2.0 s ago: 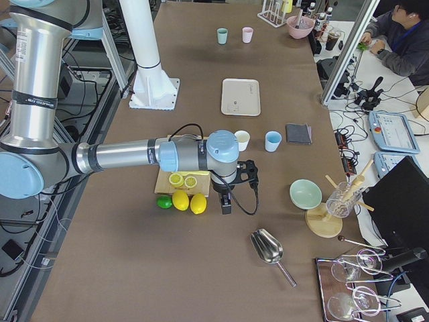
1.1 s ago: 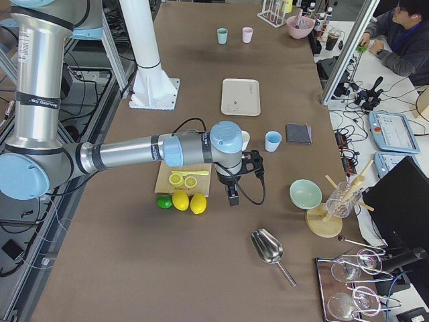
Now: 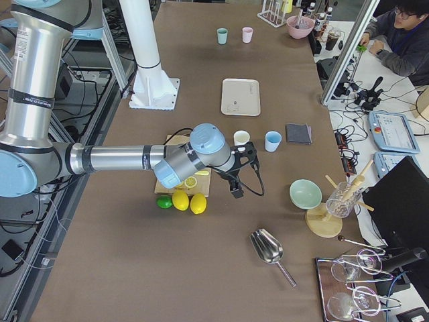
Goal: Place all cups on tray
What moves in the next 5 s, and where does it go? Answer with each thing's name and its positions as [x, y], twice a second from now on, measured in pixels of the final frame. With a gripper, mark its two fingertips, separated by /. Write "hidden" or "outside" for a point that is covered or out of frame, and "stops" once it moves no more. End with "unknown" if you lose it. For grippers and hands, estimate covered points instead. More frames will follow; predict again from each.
green cup: [222, 36] [222, 36] [222, 36] [222, 36] [224, 35] [230, 32] [236, 29] [237, 36] [236, 45] [230, 54] [224, 63]
robot's left gripper: outside [240, 8]/[237, 11] [233, 19]/[230, 23] [225, 26]/[222, 31] [222, 30]/[221, 32] [225, 28]/[225, 28] [236, 24]/[236, 24] [242, 25]/[242, 25] [237, 39]/[237, 39] [230, 49]/[230, 49] [223, 59]/[223, 59]
robot's right gripper: [236, 170]/[241, 192] [237, 153]/[238, 172] [239, 147]/[239, 164] [238, 146]/[239, 163] [237, 146]/[237, 162] [233, 143]/[234, 158] [236, 140]/[237, 153] [239, 138]/[240, 150] [244, 136]/[244, 147] [246, 139]/[245, 150] [244, 141]/[243, 150]

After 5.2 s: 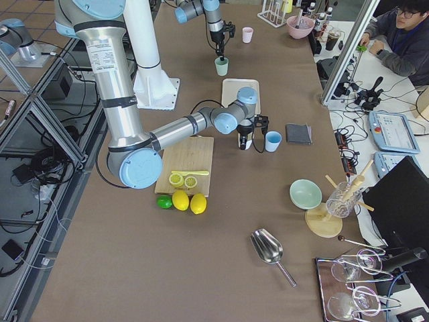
green cup: [222, 66] [229, 69] [237, 73] [236, 76] [236, 78] hidden hidden hidden hidden hidden hidden
cream cup: [245, 140] [244, 140] [243, 139] [242, 130] [241, 120] [239, 109] [237, 98] stops
robot's left gripper: [222, 62]/[222, 62] [229, 61]/[229, 61] [237, 66]/[237, 66] [238, 72]/[238, 72] [237, 70]/[236, 75] [248, 51]/[247, 58] [263, 24]/[260, 31] [267, 11]/[263, 19] [269, 14]/[264, 21] [266, 15]/[261, 22] [256, 18]/[253, 24]
robot's right gripper: [243, 141]/[242, 148] [243, 142]/[243, 145] [243, 142]/[243, 144] [241, 137]/[241, 138] [242, 122]/[242, 122] [242, 105]/[242, 105] [236, 97]/[236, 97] [235, 98]/[235, 99] [234, 101]/[234, 101] [234, 101]/[232, 105] [237, 91]/[234, 102]

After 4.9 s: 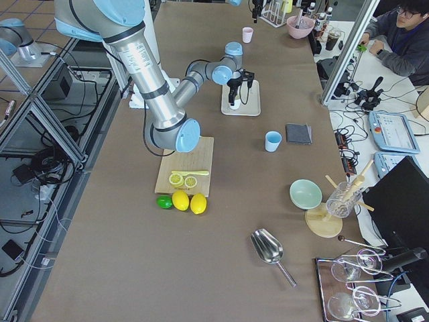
pink cup: [247, 35] hidden hidden [248, 35] [250, 33] [252, 31] [253, 40] [254, 53] hidden hidden hidden
blue cup: [273, 142] [273, 142] [273, 142] [273, 142] [273, 142] [273, 142] [272, 137] [271, 129] [266, 119] [261, 108] [255, 98]
green-handled reacher tool: [355, 72] [355, 72] [355, 72] [355, 72] [356, 70] [358, 68] [363, 61] [370, 52] [372, 53] [373, 57] [373, 61]
robot's left gripper: [257, 17]/[254, 23] [252, 23]/[249, 29] [248, 28]/[246, 32] [248, 31]/[247, 31] [249, 23]/[249, 23] [253, 23]/[253, 23] [253, 35]/[253, 35] [254, 49]/[254, 49] [255, 60]/[255, 60] [251, 69]/[251, 69] [249, 73]/[249, 73]
robot's right gripper: [236, 93]/[233, 103] [245, 84]/[243, 97] [254, 93]/[254, 106] [261, 111]/[263, 125] [266, 123]/[269, 136] [275, 137]/[277, 147] [273, 145]/[274, 152] [270, 139]/[270, 140] [266, 113]/[265, 113] [252, 95]/[252, 95] [250, 95]/[249, 96]

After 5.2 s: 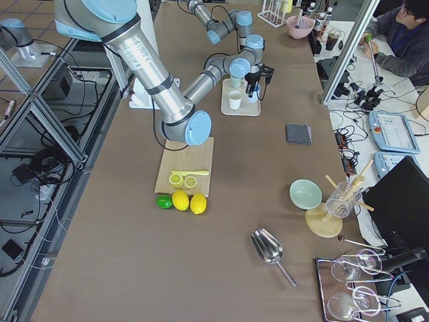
robot's left gripper: [249, 74]/[249, 74] [248, 75]/[248, 75] [248, 75]/[248, 75] [248, 75]/[248, 75] [249, 73]/[249, 76] [251, 64]/[251, 72] [252, 44]/[251, 51] [256, 10]/[252, 17] outside outside outside
robot's right gripper: [250, 96]/[250, 97] [250, 100]/[250, 100] [248, 103]/[248, 103] [248, 105]/[248, 105] [251, 98]/[249, 106] [256, 89]/[253, 101] [250, 99]/[250, 112] [250, 134]/[254, 148] [232, 187]/[238, 208] [221, 205]/[223, 228] [227, 202]/[230, 225]

